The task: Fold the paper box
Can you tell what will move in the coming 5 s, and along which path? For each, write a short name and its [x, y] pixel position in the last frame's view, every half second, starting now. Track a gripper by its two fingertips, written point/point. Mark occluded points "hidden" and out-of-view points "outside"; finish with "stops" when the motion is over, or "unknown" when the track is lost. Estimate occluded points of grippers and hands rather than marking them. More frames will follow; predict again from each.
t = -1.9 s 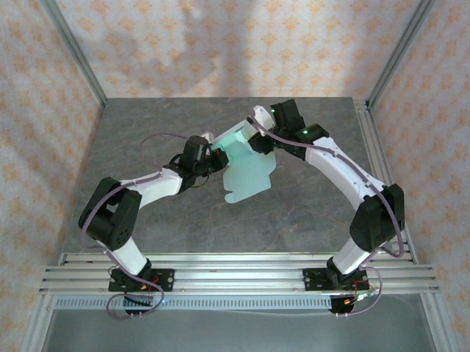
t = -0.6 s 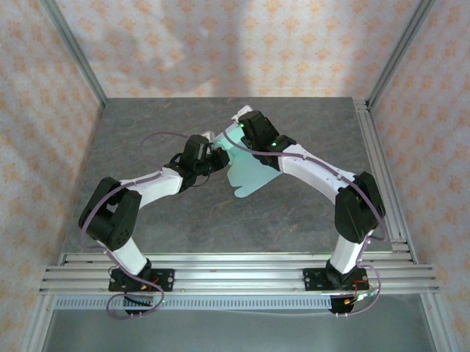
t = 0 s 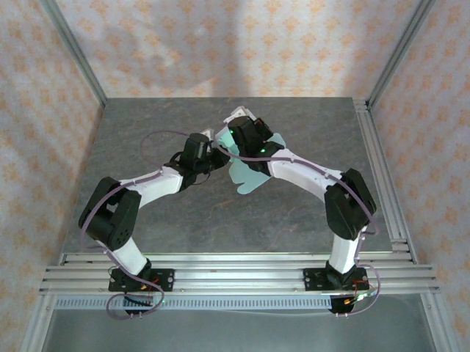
mint green paper box: [250, 156] [248, 158] [245, 163] [242, 168] [220, 187] [209, 194] [209, 193] [209, 192] [209, 192] [209, 191] [217, 178]
robot's left gripper: [229, 154]/[229, 154] [230, 154]/[230, 154] [231, 155]/[231, 155] [224, 159]/[225, 159] [202, 174]/[203, 174] [191, 184]/[191, 185] [183, 187]/[192, 191] [177, 169]/[198, 178] [139, 162]/[169, 159] [125, 173]/[155, 164] [132, 174]/[161, 166]
robot's right gripper: [259, 123]/[259, 123] [259, 124]/[264, 120] [252, 127]/[278, 116] [273, 120]/[298, 118] [270, 131]/[294, 129] [268, 136]/[292, 132] [268, 138]/[292, 133] [261, 146]/[283, 141] [230, 166]/[249, 158] [208, 177]/[227, 167] [226, 169]/[245, 163]

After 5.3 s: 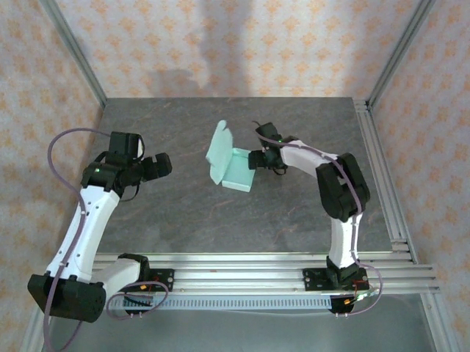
mint green paper box: [231, 160] [237, 157] [233, 153] [228, 150] [228, 150] [230, 149] [232, 141] [229, 138] [224, 150] [224, 152] [222, 156]
robot's left gripper: [137, 172]/[165, 164] [145, 175]/[171, 165] [156, 181]/[180, 169] [156, 183]/[180, 169] [153, 182]/[177, 169] [151, 182]/[175, 169] [144, 193]/[165, 176] [206, 168]/[216, 163] [226, 159]/[232, 157] [225, 161]/[232, 159] [221, 163]/[228, 160]
robot's right gripper: [254, 164]/[275, 163] [269, 167]/[286, 167] [248, 181]/[260, 180] [250, 162]/[266, 160] [248, 159]/[259, 157] [253, 163]/[253, 163] [257, 149]/[257, 149] [246, 145]/[246, 145] [238, 144]/[238, 144] [234, 147]/[234, 147] [229, 148]/[229, 148]

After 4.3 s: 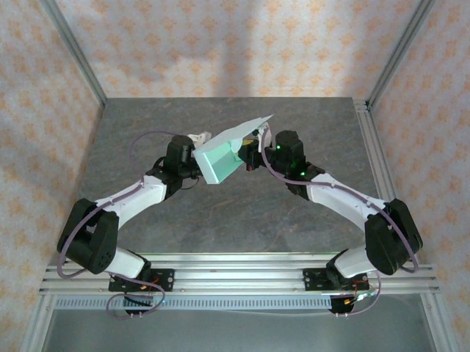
mint green paper box: [224, 151] [223, 154] [222, 158] [224, 162] [234, 168] [244, 170] [247, 161] [249, 159] stops
robot's left gripper: [226, 161]/[232, 159] [222, 162]/[229, 160] [220, 164]/[228, 161] [218, 161]/[227, 159] [187, 171]/[199, 165] [172, 167]/[186, 160] [169, 169]/[185, 162] [170, 171]/[186, 164] [185, 168]/[201, 162] [205, 122]/[219, 131] [226, 137]/[231, 145]
robot's right gripper: [236, 146]/[236, 146] [230, 148]/[230, 148] [230, 149]/[230, 148] [238, 152]/[238, 152] [252, 161]/[252, 161] [263, 173]/[264, 173] [265, 169]/[266, 169] [261, 169]/[274, 166] [262, 155]/[283, 153] [262, 144]/[283, 140] [269, 156]/[290, 151]

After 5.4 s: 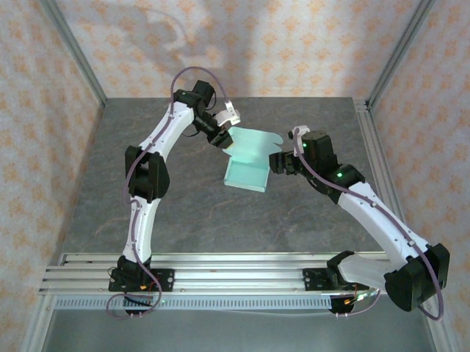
mint green paper box: [251, 158] [251, 157] [252, 157] [252, 156] [253, 157] [254, 158] [251, 167] stops
robot's left gripper: [229, 139]/[232, 145] [223, 128]/[227, 136] [223, 122]/[228, 131] [226, 133]/[229, 139] [229, 135]/[231, 138] [231, 137]/[231, 137] [229, 146]/[229, 147] stops
robot's right gripper: [274, 157]/[296, 152] [275, 161]/[297, 156] [275, 161]/[298, 156] [276, 160]/[298, 156] [276, 160]/[299, 156] [277, 161]/[299, 157] [283, 147]/[304, 144] [273, 155]/[286, 147] [274, 159]/[278, 157] stops

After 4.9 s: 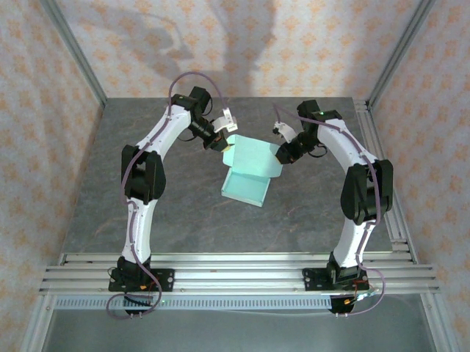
mint green paper box: [250, 169] [250, 169] [250, 170] [250, 170] [250, 170] [253, 166] [258, 151] [262, 148] [264, 145] [261, 149] [263, 149]
robot's left gripper: [228, 148]/[228, 148] [228, 148]/[228, 148] [228, 146]/[229, 149] [228, 146]/[229, 149] [229, 148]/[230, 150] [231, 147]/[231, 147] [239, 134]/[239, 134] [244, 133]/[244, 133] [247, 132]/[247, 133] [246, 137]/[246, 137] [244, 147]/[245, 147]
robot's right gripper: [278, 161]/[279, 160] [277, 162]/[278, 161] [277, 162]/[278, 162] [277, 162]/[277, 162] [277, 162]/[277, 162] [279, 158]/[279, 158] [282, 146]/[282, 146] [285, 142]/[285, 142] [287, 139]/[287, 140] [284, 145]/[284, 145] [281, 151]/[281, 151]

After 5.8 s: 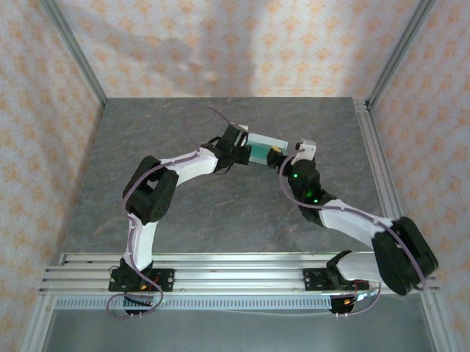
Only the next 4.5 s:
mint green paper box: [264, 150] [265, 151] [266, 151] [264, 152] [261, 155] [258, 158] [257, 156] [255, 155] stops
robot's left gripper: [244, 151]/[244, 151] [244, 152]/[246, 153] [230, 160]/[244, 165] [234, 136]/[250, 139] [230, 151]/[242, 149] [231, 154]/[235, 153] [235, 156]/[239, 155] [232, 154]/[233, 154] [233, 155]/[233, 155] [230, 157]/[235, 156]
robot's right gripper: [275, 148]/[298, 151] [281, 133]/[300, 143] [277, 146]/[296, 155] [275, 154]/[287, 157] [266, 156]/[277, 158] [265, 158]/[281, 161] [266, 157]/[282, 160] [269, 154]/[285, 160] [261, 147]/[273, 156] [262, 145]/[267, 151]

